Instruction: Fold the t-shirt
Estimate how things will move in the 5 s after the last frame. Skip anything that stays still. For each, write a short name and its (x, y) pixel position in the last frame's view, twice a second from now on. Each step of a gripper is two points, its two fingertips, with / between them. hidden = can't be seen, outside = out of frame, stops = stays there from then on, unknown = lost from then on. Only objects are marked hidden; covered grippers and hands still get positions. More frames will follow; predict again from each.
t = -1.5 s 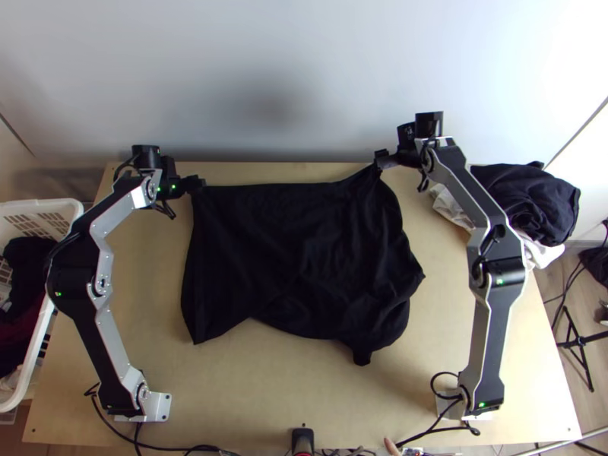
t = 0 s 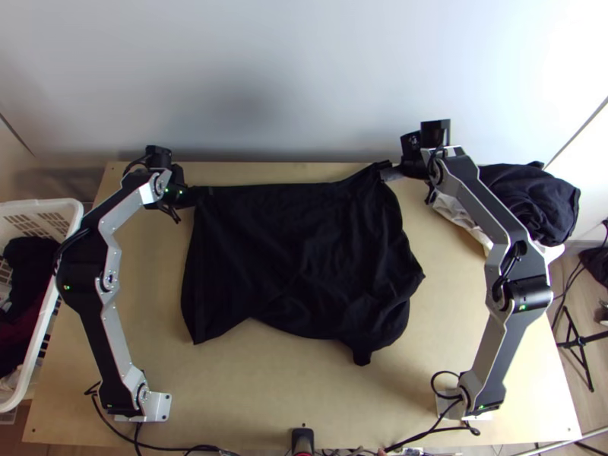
black t-shirt: (300, 257) (300, 258) (300, 258) (300, 258) (300, 255) (298, 238) (295, 191) (290, 160) (285, 205) (301, 296) (309, 313)
robot's left gripper: (199, 203)/(199, 203) (202, 205)/(202, 205) (201, 205)/(201, 205) (198, 206)/(198, 206) (198, 197)/(198, 197) (190, 168)/(190, 168) (166, 120)/(166, 120) (118, 101)/(119, 101) (39, 161)/(40, 161) (129, 241)/(130, 242) (189, 265)/(189, 265)
robot's right gripper: (378, 167)/(407, 158) (359, 192)/(384, 184) (347, 200)/(369, 191) (340, 198)/(355, 192) (349, 188)/(350, 188) (366, 153)/(367, 153) (403, 104)/(403, 104) (466, 83)/(466, 82) (588, 132)/(589, 132) (494, 213)/(495, 212) (400, 236)/(401, 236)

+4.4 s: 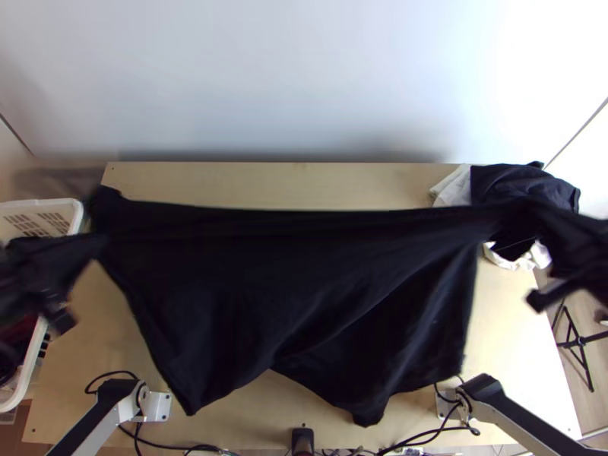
black t-shirt: (298, 290) (309, 313) (311, 313) (312, 309) (313, 309) (313, 308) (313, 307) (307, 284) (302, 261) (289, 213) (275, 151)
robot's left gripper: (108, 232)/(108, 232) (182, 263)/(182, 263) (200, 257)/(201, 257) (199, 244)/(209, 243) (215, 234)/(225, 233) (222, 237)/(232, 236) (223, 240)/(228, 241) (224, 234)/(224, 234) (194, 198)/(194, 198) (129, 120)/(129, 120) (53, 92)/(53, 92)
robot's right gripper: (525, 200)/(526, 199) (410, 237)/(411, 237) (386, 220)/(386, 220) (387, 215)/(388, 215) (388, 215)/(388, 215) (387, 212)/(388, 212) (388, 209)/(389, 209) (391, 207)/(391, 207) (402, 181)/(402, 181) (433, 124)/(433, 124) (495, 80)/(496, 80)

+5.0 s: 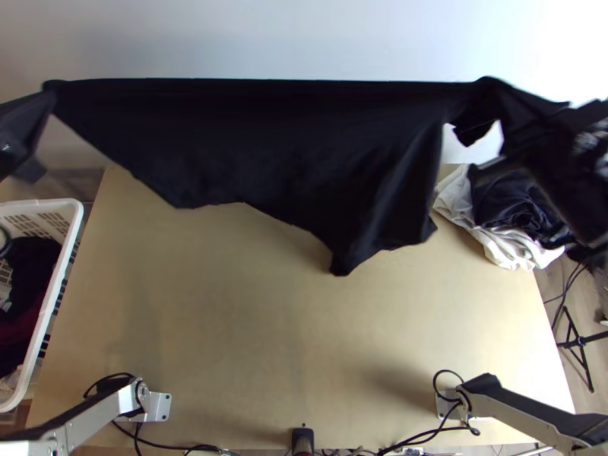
black t-shirt: (275, 151) (275, 199) (292, 267) (306, 285) (307, 271) (306, 259) (304, 255) (305, 259) stops
robot's left gripper: (53, 92)/(53, 92) outside (87, 199)/(87, 199) (149, 213)/(149, 213) (171, 179)/(171, 179) (179, 175)/(179, 175) (189, 175)/(189, 175) (199, 182)/(199, 182) (189, 178)/(208, 178) (179, 208)/(204, 209) (173, 278)/(198, 283)
robot's right gripper: (495, 80)/(496, 80) (579, 105)/(581, 105) (513, 185)/(514, 184) (436, 200)/(436, 200) (406, 167)/(407, 167) (388, 154)/(388, 154) (377, 154)/(377, 154) (372, 163)/(373, 163) (363, 159)/(388, 149) (373, 158)/(404, 147) (388, 183)/(421, 170)

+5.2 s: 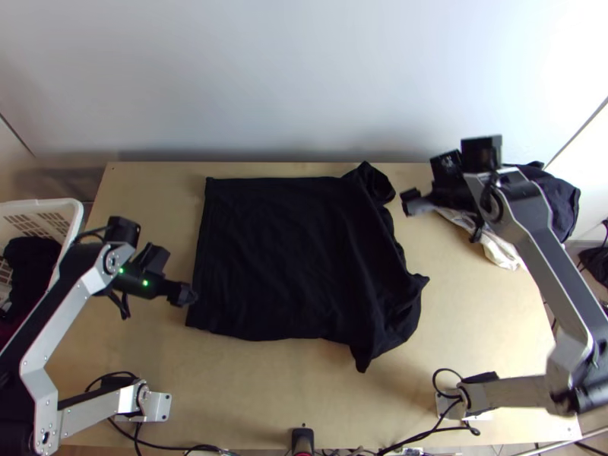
black t-shirt: (305, 261) (305, 261) (305, 261) (299, 264) (285, 270) (275, 276) (275, 276) (275, 276) (279, 279) (282, 282) (285, 284)
robot's left gripper: (172, 296)/(197, 303) (177, 322)/(197, 329) (191, 322)/(192, 323) (177, 320)/(177, 320) (150, 334)/(150, 334) (131, 329)/(148, 336) (133, 286)/(156, 288) (167, 255)/(189, 257) (179, 247)/(200, 249) (180, 246)/(202, 248) (172, 211)/(196, 210)
robot's right gripper: (399, 195)/(434, 182) (412, 214)/(448, 201) (410, 227)/(445, 214) (403, 239)/(436, 224) (391, 257)/(421, 241) (390, 300)/(417, 281) (380, 337)/(401, 314) (368, 339)/(387, 319) (390, 348)/(395, 342) (389, 348)/(408, 326) (379, 304)/(403, 281)

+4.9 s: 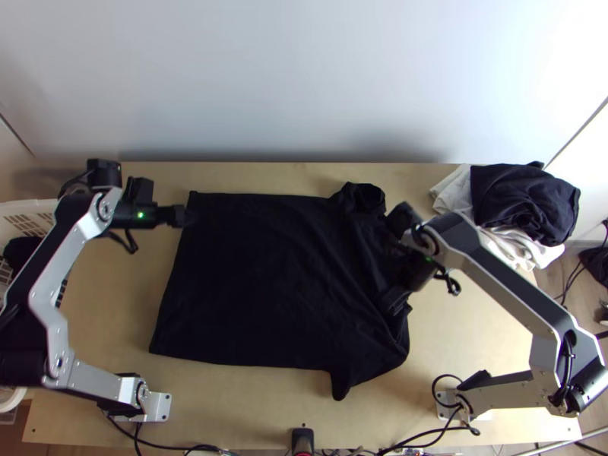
robot's left gripper: (173, 218)/(197, 217) (172, 199)/(198, 199) (181, 195)/(201, 195) (193, 196)/(196, 196) (195, 196)/(195, 196) (193, 195)/(193, 195) (193, 195)/(193, 195) (192, 189)/(192, 189) (180, 177)/(180, 177) (173, 190)/(173, 190) (174, 205)/(174, 205)
robot's right gripper: (381, 312)/(405, 289) (367, 272)/(394, 252) (358, 249)/(384, 230) (358, 232)/(385, 216) (358, 199)/(384, 188) (365, 194)/(389, 185) (380, 194)/(387, 191) (382, 180)/(382, 180) (386, 162)/(386, 162) (381, 178)/(381, 178) (389, 212)/(389, 212)

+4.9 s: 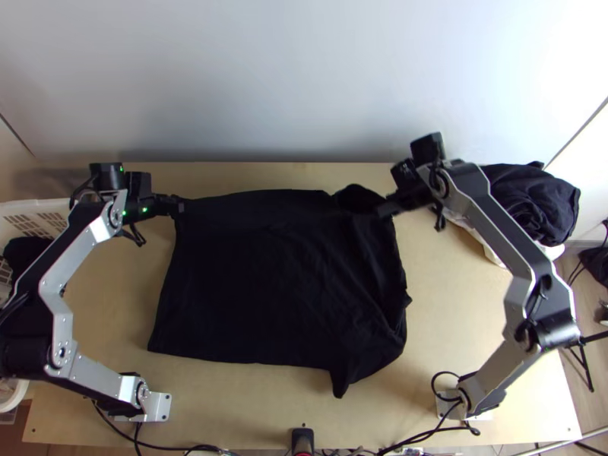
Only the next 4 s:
black t-shirt: (281, 282) (281, 294) (281, 301) (281, 303) stops
robot's left gripper: (174, 202)/(174, 202) (173, 219)/(173, 219) (174, 233)/(174, 233) (175, 247)/(175, 247) (173, 260)/(173, 260) (170, 262)/(170, 262) (172, 269)/(172, 269) (170, 272)/(170, 272) (169, 279)/(169, 279)
robot's right gripper: (387, 206)/(387, 206) (397, 241)/(397, 241) (398, 270)/(398, 270) (397, 287)/(397, 287) (398, 298)/(398, 298) (399, 301)/(399, 301) stops

